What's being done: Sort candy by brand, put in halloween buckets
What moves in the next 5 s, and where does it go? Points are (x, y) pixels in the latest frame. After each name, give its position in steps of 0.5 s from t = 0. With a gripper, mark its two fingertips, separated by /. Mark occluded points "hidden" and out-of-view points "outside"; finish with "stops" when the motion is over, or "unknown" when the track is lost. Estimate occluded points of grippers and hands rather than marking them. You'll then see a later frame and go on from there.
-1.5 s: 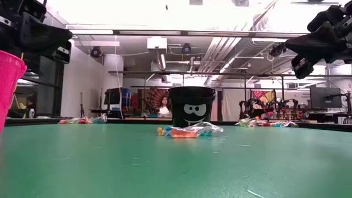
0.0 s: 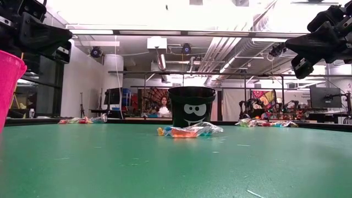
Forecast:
green wrapped candy: (245, 123) (245, 123) (245, 123) (245, 123) (245, 123) (245, 123) (245, 123) (246, 123) (247, 123) (276, 86) (316, 36)
robot's left gripper: (68, 33)/(68, 33) (68, 33)/(68, 33) (68, 9)/(68, 9) outside outside (134, 15)/(134, 15) (132, 19)/(132, 19) stops
robot's right gripper: (286, 45)/(286, 45) (286, 45)/(286, 45) (286, 45)/(286, 45) (286, 45)/(286, 45) (279, 16)/(279, 16) (257, 64)/(258, 65) (238, 108)/(249, 111) (244, 121)/(251, 121) (243, 126)/(250, 126) (250, 102)/(250, 102) (351, 12)/(351, 12)

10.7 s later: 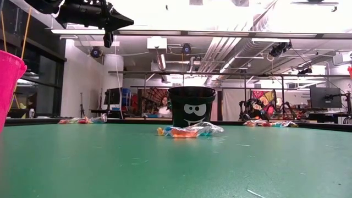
blue wrapped candy: (99, 119) (99, 119) (99, 119) (99, 119) (99, 119) (99, 119) (99, 119) (99, 119) (99, 119) (107, 107) (130, 76)
robot's left gripper: (134, 22)/(134, 22) (134, 22)/(134, 22) (134, 22)/(134, 22) (133, 1)/(133, 1) (129, 13)/(129, 13) (136, 20)/(136, 20) (138, 64)/(142, 61) (109, 102)/(117, 103) (99, 112)/(104, 115) (98, 121)/(98, 122) (133, 74)/(133, 74)
robot's right gripper: outside outside outside (203, 66)/(203, 66) (195, 78)/(195, 78) (189, 72)/(198, 80) (193, 55)/(200, 64) (188, 52)/(195, 61) (186, 52)/(194, 60) (185, 52)/(194, 60) (196, 25)/(202, 34)

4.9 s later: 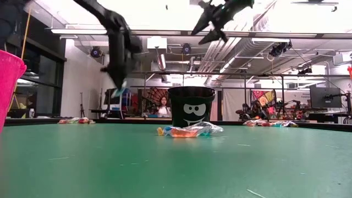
blue wrapped candy: (119, 91) (182, 28) (257, 8) hidden hidden hidden hidden hidden hidden hidden hidden
orange halloween bucket: (350, 73) (350, 73) (350, 73) (350, 73) (350, 73) (350, 73) (350, 73) (350, 73) (350, 74) (347, 82) (345, 85)
robot's left gripper: (122, 88)/(122, 88) (182, 19)/(182, 19) outside outside outside (346, 34)/outside (230, 43)/(230, 41) (173, 17)/(173, 17) (165, 5)/(165, 5) (165, 7)/(165, 7) (150, 12)/(150, 12)
robot's right gripper: (192, 34)/(199, 43) outside/(216, 7) outside outside outside outside outside/(296, 6) outside outside outside (341, 25)/(341, 25)

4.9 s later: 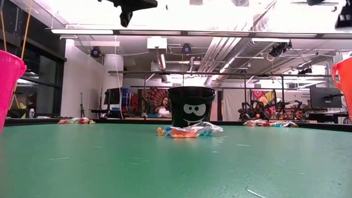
pale wrapped candy: (91, 121) (91, 121) (91, 121) (91, 121) (91, 121) (100, 116) (102, 72) (48, 40) hidden hidden hidden
robot's left gripper: (156, 4)/(156, 4) (110, 74)/(110, 74) (90, 101)/(94, 102) (92, 114)/(89, 116) (89, 123)/(85, 124) (91, 120)/(91, 120) (104, 75)/(104, 75) (18, 22)/(18, 22) outside outside outside
robot's right gripper: outside (263, 44)/(263, 44) (217, 56)/(217, 56) (207, 62)/(207, 62) (203, 60)/(203, 60) (201, 59)/(201, 59) (200, 58)/(200, 58) (194, 47)/(194, 47) (181, 10)/(181, 10) outside (223, 29)/(223, 29)

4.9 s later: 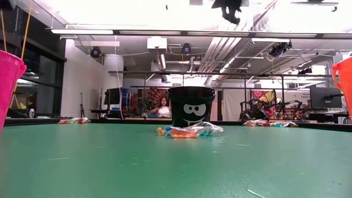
teal wrapped candy: hidden hidden hidden hidden (71, 4) (201, 14) (310, 25) (350, 31) hidden hidden hidden
robot's left gripper: outside outside outside outside (15, 4)/(15, 4) (218, 16)/(218, 16) (328, 13)/(328, 13) outside outside (235, 42)/(239, 35) (191, 30)/(196, 21)
robot's right gripper: (214, 13)/(214, 13) (240, 53)/(240, 56) (232, 47)/(232, 51) (230, 46)/(229, 50) outside outside outside/(243, 1) outside/(246, 3) outside/(246, 3) outside/(249, 3) (261, 23)/(265, 28)

